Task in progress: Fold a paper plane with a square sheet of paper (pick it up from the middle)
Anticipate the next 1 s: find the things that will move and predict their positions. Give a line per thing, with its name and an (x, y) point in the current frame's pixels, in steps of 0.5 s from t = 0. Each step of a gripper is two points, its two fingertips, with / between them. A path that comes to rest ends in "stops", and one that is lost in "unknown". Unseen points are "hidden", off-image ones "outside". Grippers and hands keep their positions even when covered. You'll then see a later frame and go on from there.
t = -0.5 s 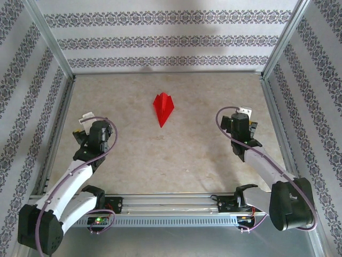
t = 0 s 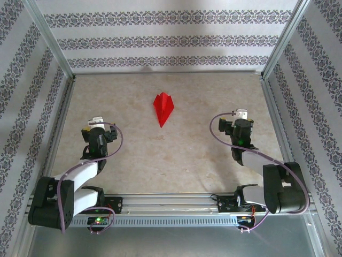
robot's left gripper: (90, 128)/(109, 125) (100, 123)/(118, 123) (99, 118)/(117, 118)
robot's right gripper: (225, 118)/(244, 120) (220, 119)/(238, 119) (220, 116)/(238, 115)

